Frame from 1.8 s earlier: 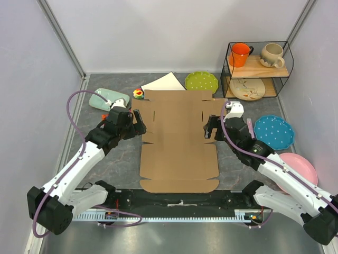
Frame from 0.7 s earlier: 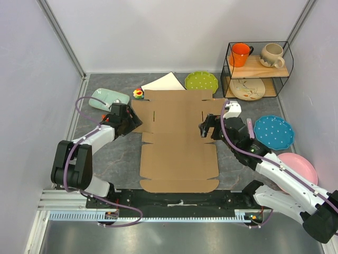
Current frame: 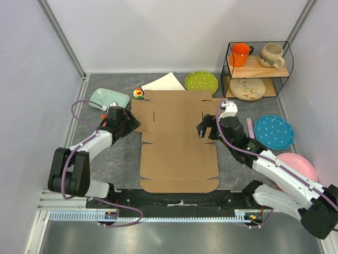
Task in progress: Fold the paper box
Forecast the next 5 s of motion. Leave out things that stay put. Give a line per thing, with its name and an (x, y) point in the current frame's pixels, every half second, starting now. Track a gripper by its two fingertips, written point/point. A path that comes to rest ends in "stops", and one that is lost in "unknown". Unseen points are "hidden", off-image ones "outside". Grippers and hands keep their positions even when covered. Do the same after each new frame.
brown cardboard box blank: (179, 139) (180, 139) (184, 141) (185, 151) (181, 168) (180, 173) (181, 172) (185, 172) (188, 169) (187, 165) (185, 166)
robot's left gripper: (129, 130)/(139, 123) (135, 125)/(141, 122) (144, 122)/(144, 122) (146, 125)/(146, 125) (144, 139)/(145, 139) (138, 132)/(148, 130) (138, 135)/(147, 132) (150, 131)/(150, 131) (151, 132)/(151, 132) (150, 129)/(150, 129) (149, 129)/(149, 129)
robot's right gripper: (199, 126)/(215, 125) (200, 125)/(217, 125) (201, 126)/(217, 126) (203, 127)/(220, 126) (206, 130)/(223, 129) (205, 130)/(222, 130) (201, 132)/(218, 131) (193, 123)/(210, 120) (182, 114)/(197, 106) (183, 113)/(197, 102) (191, 101)/(204, 95)

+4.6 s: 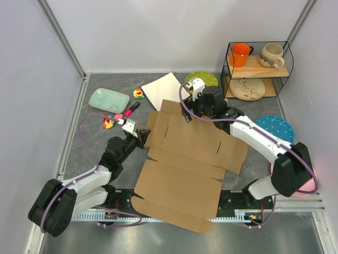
brown cardboard box blank: (187, 165) (185, 166) (183, 167) (182, 168) (183, 170) (181, 171) (177, 174) (175, 170) (176, 167) (176, 165) (172, 154)
robot's left gripper: (150, 129)/(150, 129) (149, 129)/(149, 129) (148, 130)/(148, 130) (149, 131)/(149, 131) (150, 132)/(150, 132) (150, 132)/(150, 132) (150, 133)/(150, 133) (142, 131)/(150, 133) (136, 134)/(150, 134) (136, 126)/(150, 126) (140, 117)/(155, 120)
robot's right gripper: (183, 112)/(198, 102) (189, 102)/(201, 96) (185, 114)/(194, 108) (185, 119)/(189, 116) (183, 121)/(192, 114) (183, 122)/(187, 118) (184, 123)/(184, 123) (187, 120)/(187, 120) (186, 120)/(186, 120) (189, 120)/(189, 120) (191, 116)/(191, 116)

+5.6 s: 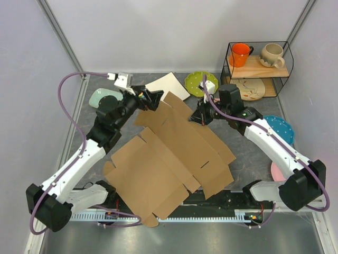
brown cardboard box blank: (170, 158) (170, 160) (170, 161) (170, 162) (170, 163) (170, 164) (170, 164) (170, 165) (170, 166) (171, 169) (171, 169)
robot's left gripper: (146, 86)/(162, 90) (158, 88)/(171, 93) (167, 94)/(175, 100) (168, 107)/(172, 112) (172, 114)/(178, 120) (159, 97)/(170, 101) (160, 102)/(173, 103) (166, 106)/(174, 107) (170, 113)/(172, 114) (172, 118)/(178, 120) (152, 124)/(162, 127)
robot's right gripper: (190, 119)/(190, 119) (189, 120)/(189, 120) (189, 120)/(189, 120) (189, 121)/(189, 121) (187, 123)/(187, 123) (188, 123)/(188, 123) (188, 123)/(188, 123) (188, 123)/(188, 123) (187, 124)/(187, 124) stops

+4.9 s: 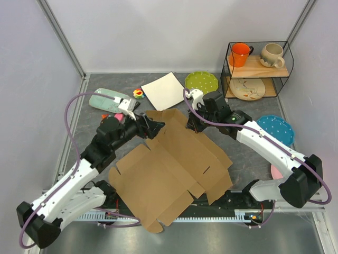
brown cardboard box blank: (171, 169) (170, 169) (170, 169) (170, 169) (177, 169) (181, 173) (182, 176) (183, 175) (185, 174) (186, 177) (186, 180)
robot's left gripper: (153, 119)/(164, 122) (141, 148)/(153, 146) (143, 145)/(155, 143) (155, 140)/(157, 140) (147, 135)/(157, 135) (137, 131)/(148, 128) (141, 130)/(154, 128) (152, 126)/(155, 126) (156, 132)/(156, 132) (159, 138)/(159, 138) (165, 144)/(168, 145)
robot's right gripper: (187, 126)/(187, 126) (187, 126)/(187, 126) (186, 126)/(186, 126) (186, 126)/(186, 126) (189, 126)/(189, 126) (188, 125)/(188, 125) (193, 129)/(193, 129) (192, 129)/(192, 129) (193, 127)/(193, 127) (195, 131)/(195, 131) (198, 136)/(198, 136)

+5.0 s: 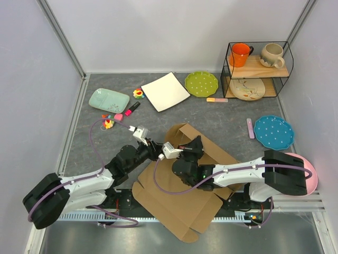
brown cardboard box blank: (186, 180) (187, 181) (186, 181) (187, 176) (188, 171) (190, 170) (190, 171) (190, 171) (190, 174) (186, 179) (188, 178)
robot's left gripper: (165, 144)/(168, 145) (165, 145)/(170, 147) (152, 138)/(160, 139) (141, 134)/(151, 132) (138, 130)/(149, 128) (137, 129)/(148, 126) (145, 125)/(155, 126) (152, 124)/(161, 126) (160, 128)/(160, 128) (158, 134)/(158, 134) (161, 138)/(161, 138)
robot's right gripper: (198, 136)/(198, 136) (198, 138)/(198, 138) (196, 137)/(196, 137) (192, 130)/(192, 130) (193, 130)/(193, 130) (193, 132)/(193, 132) (194, 133)/(194, 133) stops

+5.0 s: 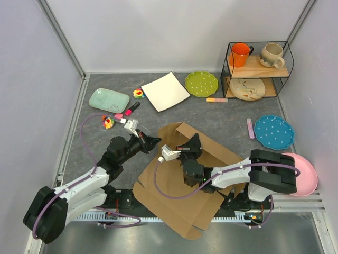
brown cardboard box blank: (188, 178) (188, 179) (188, 180) (189, 180) (190, 174) (189, 169) stops
robot's left gripper: (161, 138)/(161, 138) (166, 141)/(166, 141) (169, 144)/(169, 144) (167, 150)/(167, 150) (146, 135)/(154, 135) (148, 131)/(159, 132) (154, 124)/(164, 127) (160, 125)/(160, 125) (158, 132)/(158, 132) (155, 132)/(155, 132) (155, 132)/(155, 132)
robot's right gripper: (196, 133)/(196, 133) (198, 134)/(198, 134) (196, 139)/(196, 139) (197, 141)/(197, 141) (197, 139)/(197, 139) (196, 127)/(196, 127) (195, 126)/(195, 126) (194, 126)/(194, 126) (193, 125)/(193, 125) (194, 128)/(196, 124) (197, 130)/(200, 126)

